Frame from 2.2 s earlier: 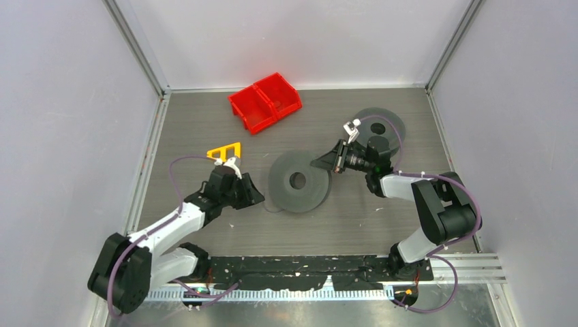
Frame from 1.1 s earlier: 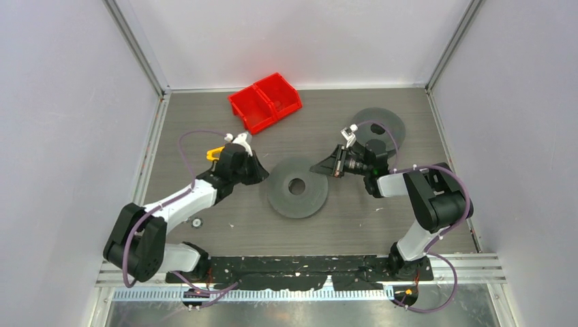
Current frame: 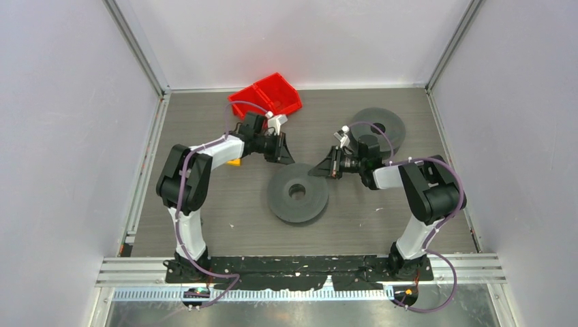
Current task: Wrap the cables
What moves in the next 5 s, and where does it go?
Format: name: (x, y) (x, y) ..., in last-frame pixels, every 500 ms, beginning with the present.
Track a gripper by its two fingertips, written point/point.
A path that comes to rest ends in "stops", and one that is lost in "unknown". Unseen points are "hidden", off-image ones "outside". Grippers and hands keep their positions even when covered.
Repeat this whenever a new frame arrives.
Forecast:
dark gray spool: (298, 193) (297, 194) (297, 194) (296, 189) (297, 189) (302, 188) (304, 187) stops
thin purple cable: hidden (269, 226) (269, 226) (272, 225) (273, 225) (284, 226) hidden hidden hidden hidden hidden
robot's left gripper: (294, 164)/(295, 164) (292, 146)/(295, 146) (245, 185)/(251, 185) (247, 199)/(254, 198) (251, 216)/(257, 215) (242, 182)/(253, 180) (214, 173)/(227, 171) (198, 184)/(213, 184) (194, 185)/(210, 184) (194, 185)/(209, 184) (222, 196)/(233, 195)
robot's right gripper: (310, 173)/(310, 173) (309, 174)/(310, 174) (310, 174)/(310, 174) (308, 166)/(309, 167) (309, 170)/(310, 170) (312, 161)/(320, 163) (325, 156)/(337, 155) (291, 202)/(297, 192) (289, 234)/(293, 224) (285, 226)/(286, 225) (275, 209)/(275, 209)

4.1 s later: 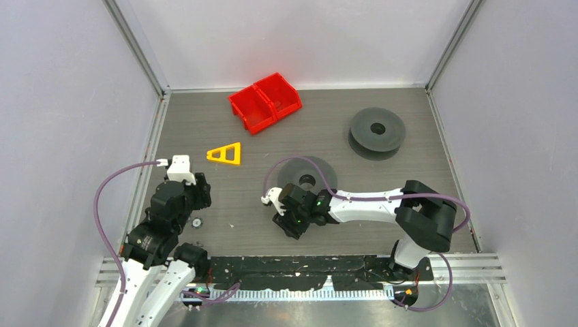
robot's left gripper: (194, 185)/(209, 184) (194, 185)/(209, 184) (229, 201)/(240, 200) (253, 210)/(260, 209) (268, 209)/(275, 209) (278, 205)/(284, 206) (283, 200)/(289, 201) (284, 201)/(290, 203) (286, 201)/(291, 202) stops
robot's right gripper: (288, 234)/(293, 225) (285, 223)/(285, 223) (274, 207)/(274, 206) (277, 197)/(278, 197) (275, 188)/(276, 188) (275, 187)/(276, 186) (281, 187)/(281, 187) (278, 187)/(279, 187) (277, 188)/(278, 188) (279, 190)/(279, 190) (293, 194)/(293, 194)

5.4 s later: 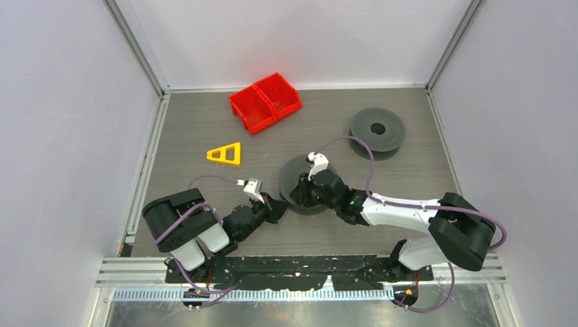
robot's left gripper: (289, 200)/(289, 200) (289, 200)/(289, 200) (289, 200)/(289, 200) (290, 200)/(290, 201) (289, 200)/(290, 200) (288, 197)/(288, 197) (286, 199)/(286, 199) (287, 189)/(288, 187) (283, 186)/(285, 185) (283, 181)/(284, 181) (287, 179)/(288, 178)
robot's right gripper: (291, 194)/(295, 193) (279, 180)/(287, 177) (280, 186)/(281, 186) (294, 194)/(294, 193) (291, 189)/(296, 188) (291, 176)/(300, 174) (296, 174)/(305, 172) (297, 175)/(306, 172) (298, 175)/(307, 173) (300, 180)/(309, 178) (301, 183)/(310, 181)

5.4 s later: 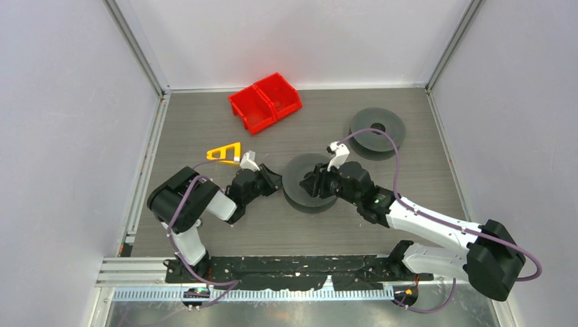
robot's left gripper: (284, 178)/(286, 177) (280, 176)/(283, 175) (280, 178)/(282, 176) (284, 176)/(287, 175) (282, 176)/(285, 175) (275, 172)/(279, 171) (261, 168)/(265, 167) (236, 168)/(242, 166) (228, 172)/(235, 171) (229, 176)/(236, 174) (230, 184)/(237, 182)
robot's right gripper: (301, 183)/(310, 181) (301, 182)/(310, 180) (301, 183)/(310, 180) (302, 182)/(310, 180) (301, 182)/(310, 180) (302, 183)/(311, 180) (294, 200)/(301, 195) (271, 206)/(278, 198) (276, 195)/(278, 193) (280, 186)/(280, 185) (276, 185)/(279, 181)

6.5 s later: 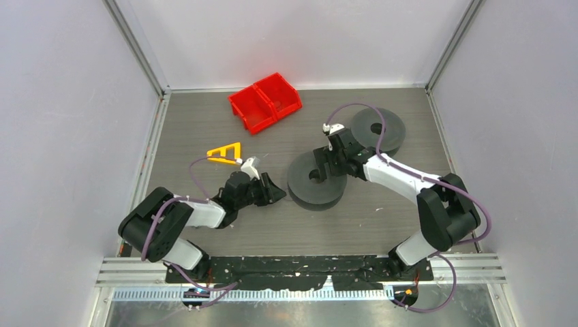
dark gray spool: (317, 180) (317, 181) (316, 182) (316, 183) (315, 184) (315, 186) (314, 187) (314, 188) stops
robot's left gripper: (278, 193)/(285, 192) (283, 190)/(284, 190) (284, 181)/(284, 181) (291, 181)/(291, 181) stops
robot's right gripper: (322, 173)/(345, 166) (321, 178)/(340, 169) (316, 185)/(331, 172) (311, 192)/(322, 175) (310, 192)/(321, 175) (312, 192)/(325, 176) (312, 191)/(327, 175) stops

